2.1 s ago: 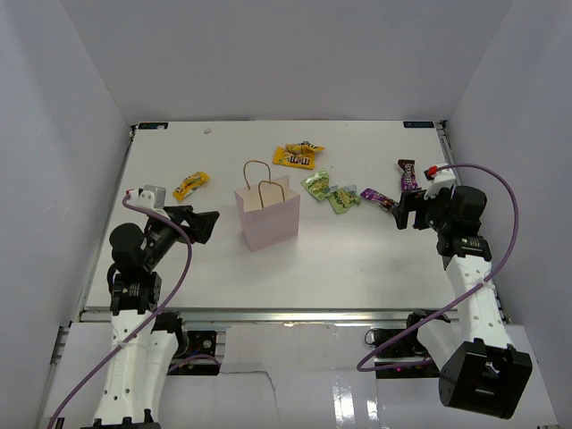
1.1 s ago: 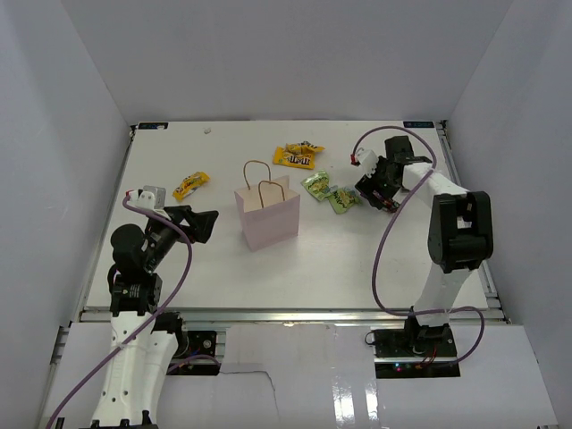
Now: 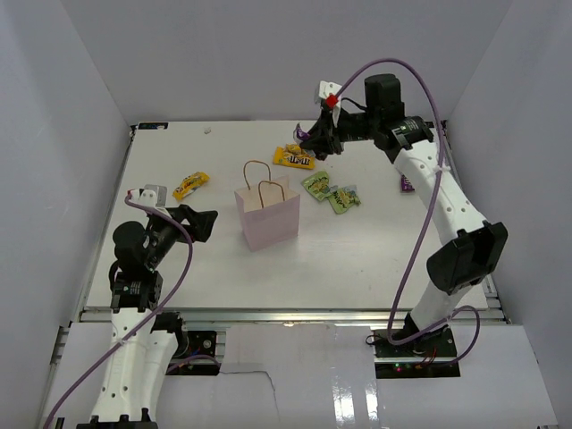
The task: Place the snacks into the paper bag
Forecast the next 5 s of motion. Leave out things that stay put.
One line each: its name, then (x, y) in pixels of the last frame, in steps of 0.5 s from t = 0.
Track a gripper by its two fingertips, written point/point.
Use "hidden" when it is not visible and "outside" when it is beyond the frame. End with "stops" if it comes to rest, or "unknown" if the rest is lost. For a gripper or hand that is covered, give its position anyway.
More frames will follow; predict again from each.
purple candy packet: (308, 142) (273, 165) (278, 168) (265, 175) hidden hidden hidden hidden hidden hidden hidden
narrow yellow candy packet: (190, 185) (190, 185) (190, 185) (190, 185) (190, 185) (190, 185) (190, 185) (195, 175) (205, 151) (238, 167) (252, 167)
robot's left gripper: (189, 207)/(215, 211) (188, 208)/(214, 211) (188, 208)/(214, 211) (188, 208)/(214, 211) (181, 208)/(208, 206) (179, 193)/(205, 196) (178, 177)/(199, 187) (191, 183)/(195, 184) (201, 157)/(205, 158) (236, 172)/(239, 174) (249, 173)/(253, 175)
robot's right gripper: (300, 145)/(300, 142) (264, 166)/(264, 163) (271, 170)/(270, 166) (259, 177)/(258, 171) (272, 176)/(272, 162) (336, 236)/(341, 215) (343, 241)/(348, 219) (345, 239)/(350, 217) (347, 236)/(354, 214) (351, 233)/(358, 213) (352, 232)/(360, 212)

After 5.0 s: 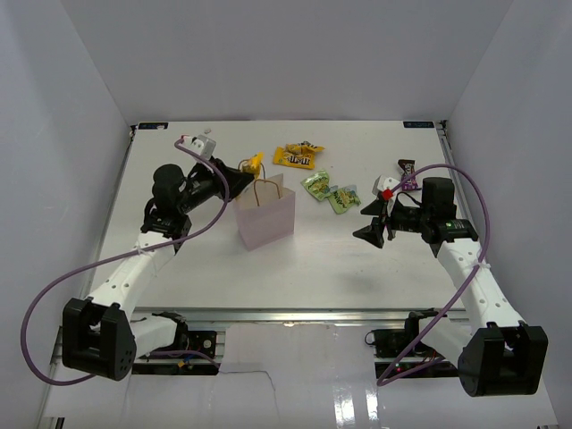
narrow yellow candy packet: (252, 167) hidden (265, 201) (265, 201) (265, 201) (265, 201) (265, 201) (265, 201) (265, 201) hidden hidden
brown and purple candy packet: (408, 175) (408, 175) (408, 175) (408, 175) (406, 176) (400, 179) (329, 156) (278, 154) (272, 186) hidden hidden
robot's left gripper: (249, 173)/(253, 175) (244, 163)/(258, 171) (211, 180)/(236, 195) (193, 207)/(223, 221) stops
robot's right gripper: (352, 232)/(360, 212) (353, 232)/(360, 212) (374, 208)/(397, 196) (398, 164)/(420, 159) (405, 180)/(419, 177) (400, 182)/(405, 180) (339, 161)/(341, 156) (274, 161)/(275, 154) (267, 178)/(268, 167) (275, 173)/(280, 155) (324, 193)/(343, 180)

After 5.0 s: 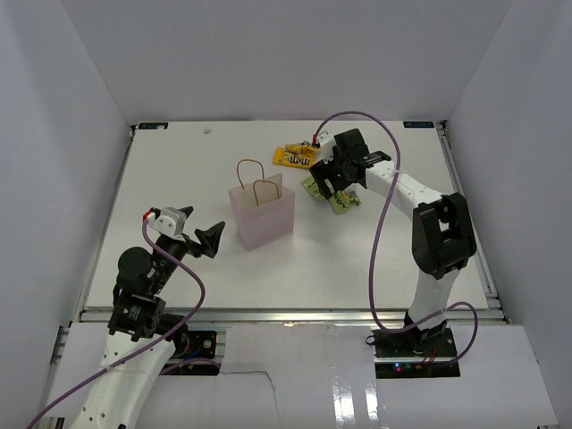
green snack packet: (343, 199) (343, 199) (346, 199) (347, 194) (306, 159) (269, 167) (263, 178) (259, 200) stops
robot's right gripper: (322, 192)/(340, 179) (339, 197)/(359, 190) (345, 198)/(355, 196) (350, 195)/(358, 191) (316, 154)/(323, 146) (270, 167)/(275, 155) (263, 170)/(267, 157) (268, 178)/(276, 156) (317, 176)/(334, 168) (314, 182)/(330, 171) (317, 189)/(329, 178)

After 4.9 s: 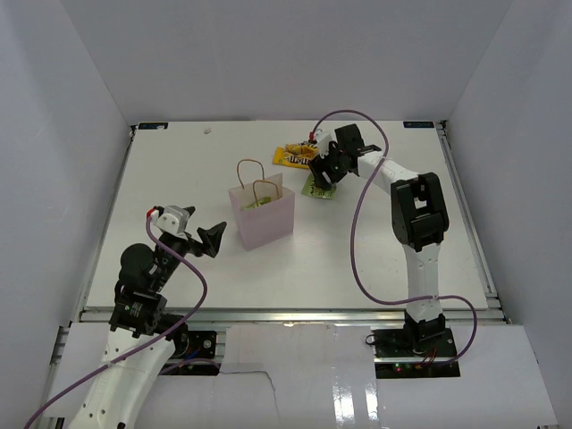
green snack packet: (319, 186) (320, 183) (320, 172) (272, 164) (266, 190) (265, 196) stops
crumpled yellow M&M's packet: (305, 148) (305, 148) (305, 148) hidden hidden (305, 148) (305, 148) (305, 148) (305, 150) (320, 165) (315, 208)
robot's left gripper: (195, 207)/(225, 221) (195, 206)/(225, 221) (195, 206)/(224, 221) (194, 206)/(224, 221) (194, 206)/(224, 221) (194, 206)/(224, 221) (195, 206)/(225, 220) (197, 206)/(225, 220) (197, 206)/(226, 220) (207, 207)/(234, 227) (234, 224)/(243, 229)
robot's right gripper: (316, 186)/(330, 174) (322, 187)/(324, 184) (320, 171)/(323, 168) (270, 162)/(271, 156) (262, 177)/(267, 163) (285, 160)/(292, 143) (309, 157)/(316, 141) (306, 152)/(310, 141) (313, 150)/(314, 147) (328, 166)/(329, 166) (339, 206)/(339, 206)

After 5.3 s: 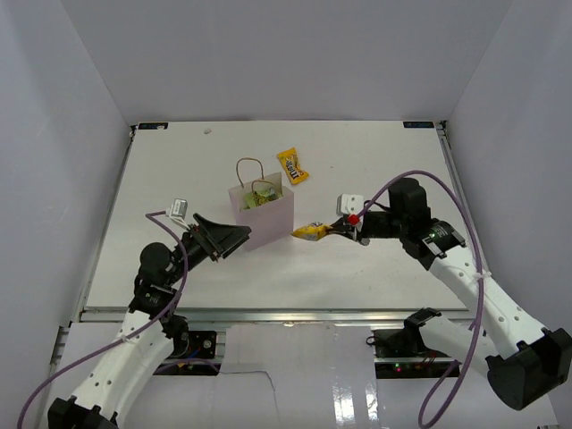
crumpled yellow M&M's packet: (312, 231) (300, 232) (298, 236) (294, 238) (293, 236) (283, 221) (259, 185) (247, 168) (254, 171) (256, 178) hidden
robot's left gripper: (248, 235)/(250, 228) (280, 253)/(287, 239) (282, 245)/(289, 231) (287, 245)/(294, 231) (289, 239)/(293, 233) (283, 231)/(285, 229) (236, 182)/(242, 183) (241, 162)/(249, 166) (251, 167)/(256, 173) (244, 167)/(258, 184) (224, 163)/(254, 186)
robot's right gripper: (327, 229)/(327, 229) (312, 230)/(312, 230) (316, 230)/(316, 230) (310, 232)/(310, 232) (309, 236)/(309, 235) (312, 246)/(312, 223) (337, 230)/(344, 201) (341, 239)/(349, 214) (342, 240)/(350, 214) (343, 239)/(351, 214) (334, 222)/(345, 201)

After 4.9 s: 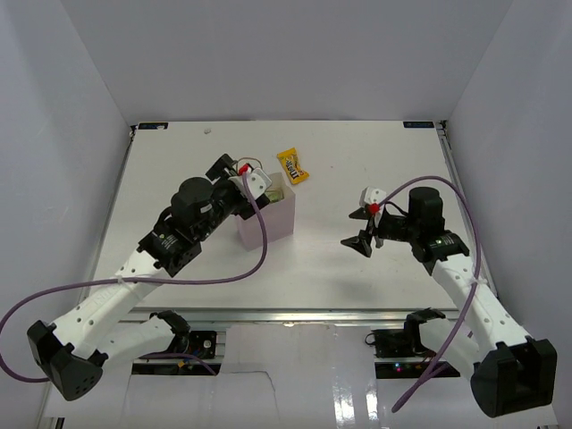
flat yellow M&M's packet: (292, 166) (292, 166) (292, 166) (293, 166) (306, 177) (329, 209) (324, 220) (323, 225) (304, 212) (271, 182) (243, 148)
robot's left gripper: (237, 161)/(260, 187) (197, 205)/(229, 222) (183, 210)/(217, 223) (188, 210)/(221, 225) (209, 212)/(239, 230) (264, 223)/(281, 234) (296, 227)/(308, 228) (316, 218)/(322, 219) (312, 219)/(314, 221) (264, 173)/(269, 176) (241, 149)/(246, 152)
robot's right gripper: (340, 240)/(348, 216) (299, 178)/(320, 165) (290, 169)/(308, 162) (293, 173)/(305, 169) (312, 185)/(314, 184) (337, 220)/(339, 217) (330, 228)/(331, 224) (327, 234)/(328, 230) (327, 246)/(332, 220) (344, 250)/(353, 219) (349, 248)/(359, 218)

